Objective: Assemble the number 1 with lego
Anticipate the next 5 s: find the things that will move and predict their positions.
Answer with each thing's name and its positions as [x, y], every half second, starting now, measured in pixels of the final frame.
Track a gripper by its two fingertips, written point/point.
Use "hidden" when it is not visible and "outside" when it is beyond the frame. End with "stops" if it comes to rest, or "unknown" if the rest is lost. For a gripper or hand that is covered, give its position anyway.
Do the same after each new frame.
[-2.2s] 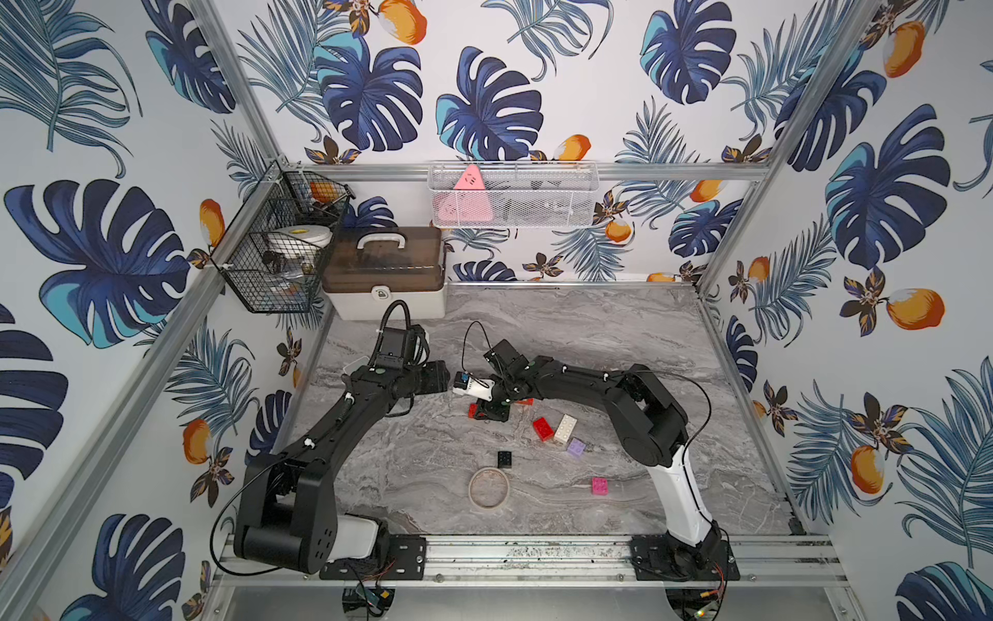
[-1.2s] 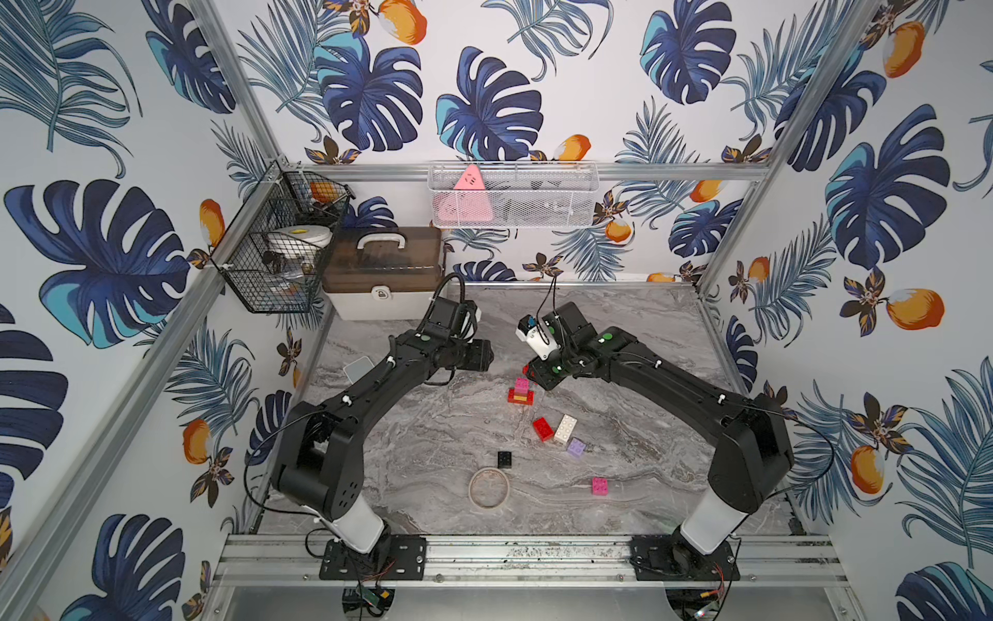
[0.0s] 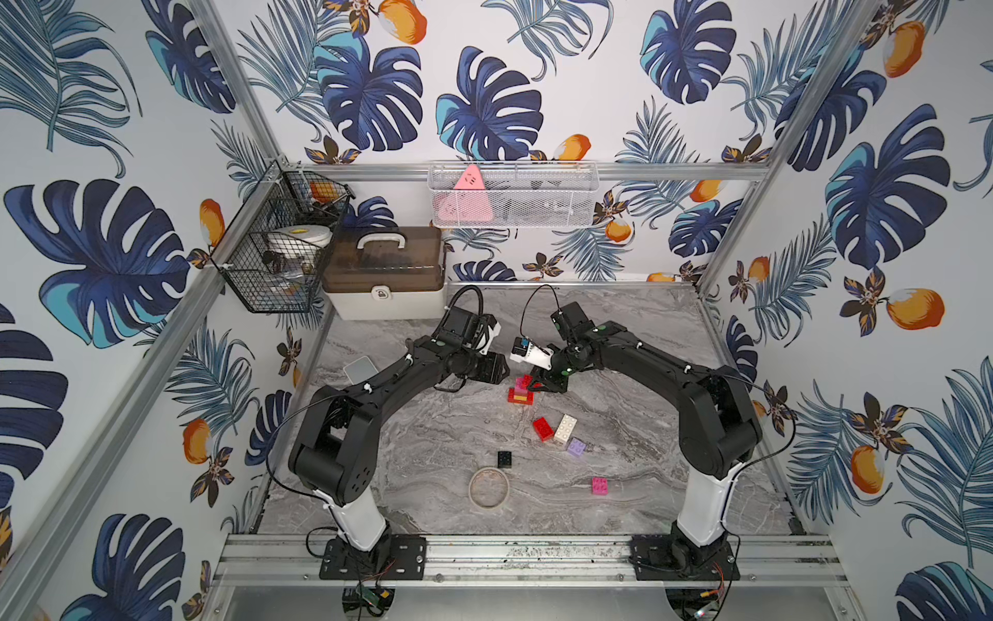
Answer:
robot's left gripper: [492, 370]/[509, 373] [506, 376]/[519, 376] [507, 378]/[519, 377] [508, 377]/[520, 377] [507, 376]/[520, 375] [513, 378]/[525, 377] [515, 376]/[520, 376] [510, 377]/[516, 377] [509, 379]/[514, 379] [510, 380]/[523, 380] [515, 380]/[529, 381]

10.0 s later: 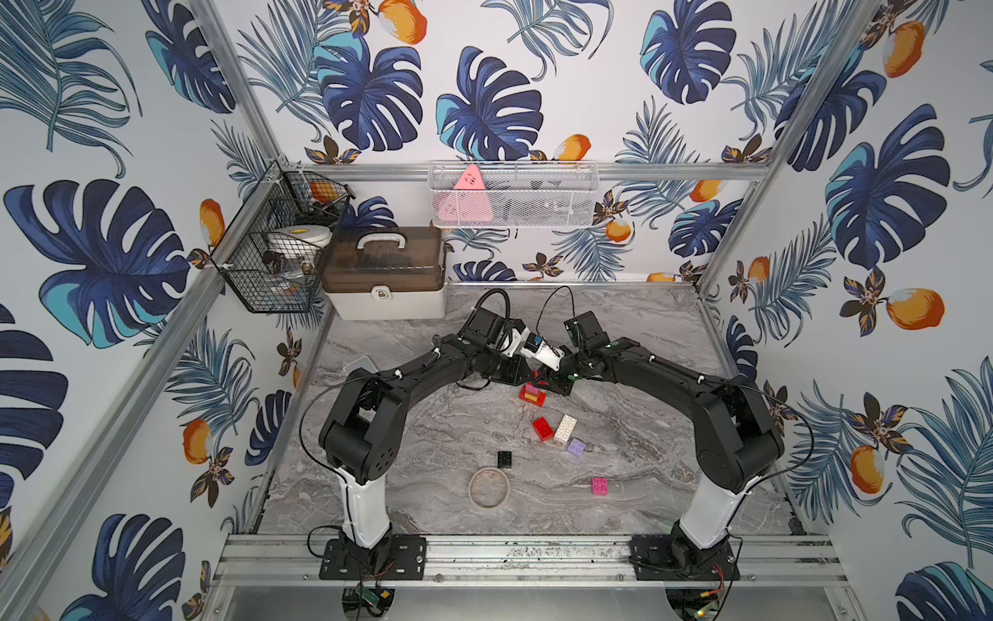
small red lego brick: [537, 376] [532, 380] [521, 382] [527, 391] [536, 388] [550, 376] [560, 377] hidden hidden [571, 388] [571, 388]
robot's left gripper: [526, 384]/[530, 385] [517, 384]/[524, 384] [498, 382]/[513, 383] [490, 377]/[511, 377] [480, 369]/[502, 369] stops
robot's right gripper: [532, 385]/[536, 375] [527, 388]/[532, 378] [516, 389]/[522, 379] [525, 397]/[533, 388] [531, 372]/[541, 366] [548, 370]/[560, 370] [560, 377]/[571, 375] [562, 372]/[573, 369] [562, 385]/[582, 383] [563, 370]/[581, 369] [564, 384]/[581, 384]

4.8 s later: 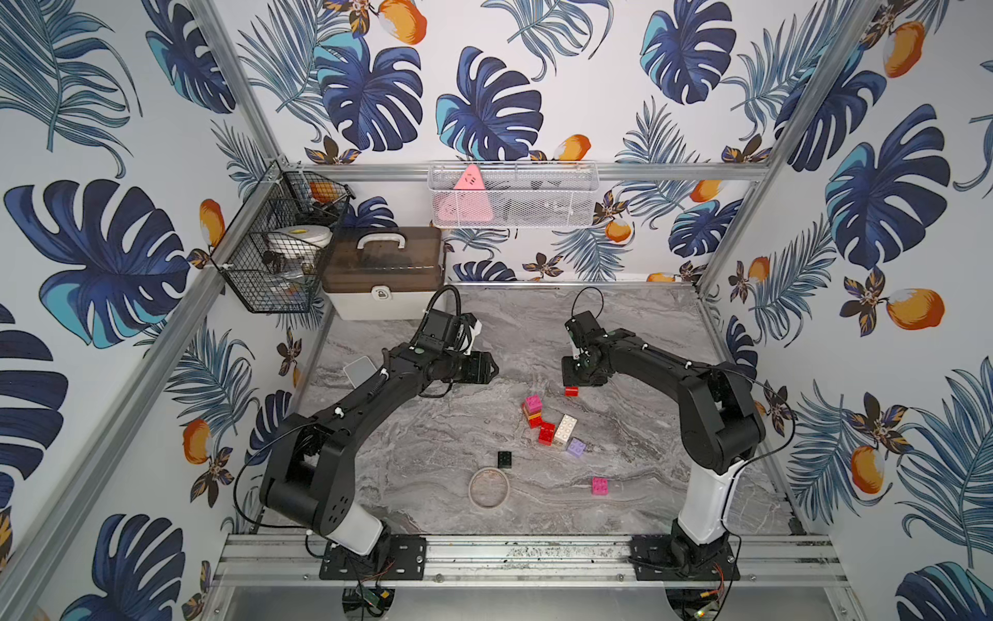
small red lego brick: [571, 388] [571, 388] [571, 388] [574, 377] [554, 396] [545, 407] stops
robot's right gripper: [565, 380]/[582, 380] [563, 379]/[578, 380] [566, 384]/[577, 384] [568, 372]/[579, 372] [546, 390]/[557, 387] [538, 399]/[550, 396] [531, 403]/[542, 399] stops

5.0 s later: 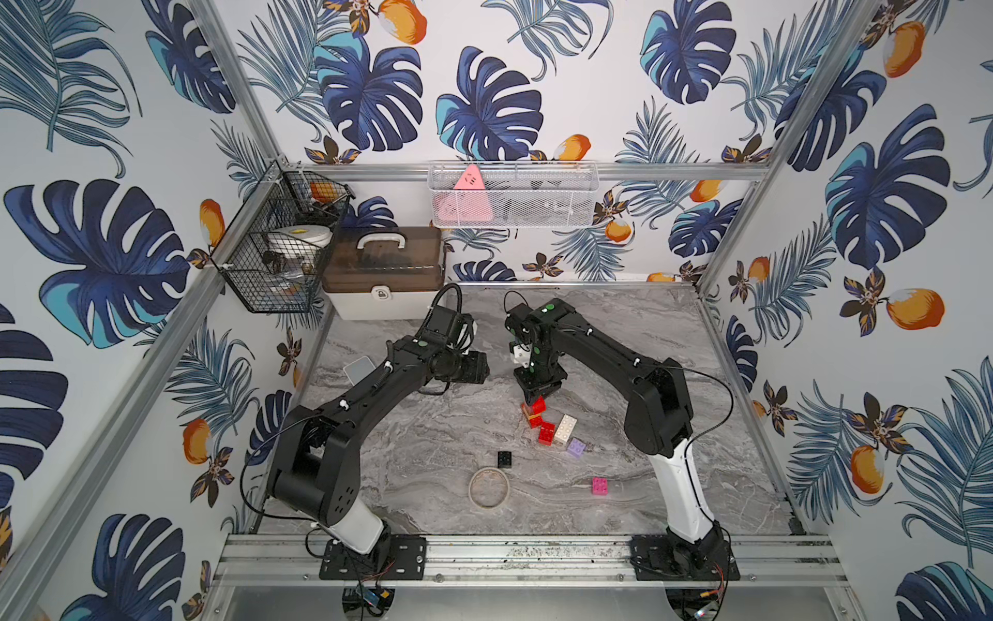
small red lego brick: [537, 405] [537, 405] [533, 400] [525, 391] [520, 378] [543, 361] [560, 355] [563, 358] stops
red, yellow and pink lego stack: [532, 415] [532, 415] [528, 410] [522, 402] [513, 383] [527, 368] [540, 357] stops
robot's left gripper: [468, 371]/[489, 372] [467, 371]/[488, 372] [467, 370]/[488, 371] [467, 371]/[488, 372] [465, 370]/[486, 371] [465, 371]/[486, 372] [465, 372]/[486, 373] [465, 375]/[486, 376] [466, 376]/[487, 377] [459, 396]/[482, 397] [463, 441]/[491, 443]
robot's right gripper: [530, 406]/[541, 402] [530, 407]/[540, 402] [522, 400]/[533, 396] [521, 395]/[532, 391] [515, 374]/[524, 367] [536, 366]/[542, 360] [559, 348]/[562, 352] [561, 351]/[565, 357] [564, 357]/[577, 366] [557, 368]/[578, 371] [558, 414]/[579, 415]

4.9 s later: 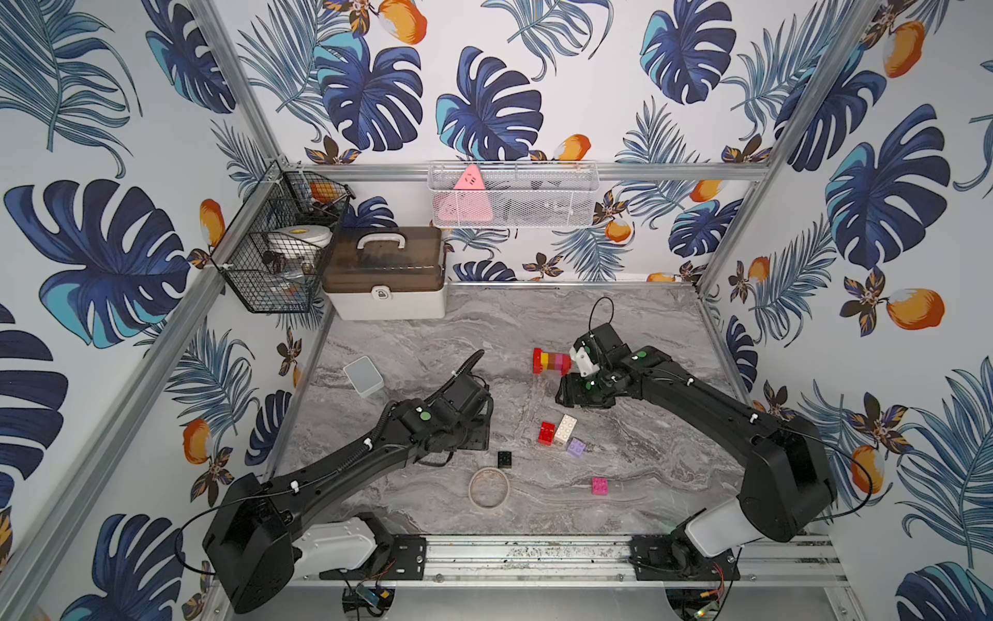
lilac lego brick: [576, 447] [576, 447] [576, 447] [576, 447] [576, 447] [576, 447] [580, 445] [595, 438] [600, 439] [599, 438] [590, 428]
robot's left gripper: [460, 431]/[486, 432] [477, 448]/[504, 451] [486, 440]/[513, 444] [496, 439]/[523, 446] [505, 418]/[529, 424] [490, 409]/[513, 413] [510, 392]/[527, 395] [538, 407]/[544, 409] [552, 419]/[553, 419] [558, 430]/[558, 430] [551, 418]/[551, 418]
robot's right gripper: [556, 400]/[578, 401] [569, 431]/[585, 433] [562, 422]/[576, 425] [566, 431]/[581, 433] [574, 447]/[593, 451] [568, 443]/[584, 447] [574, 442]/[586, 444] [591, 428]/[602, 431] [595, 431]/[607, 435] [595, 431]/[607, 435] [584, 420]/[595, 423]

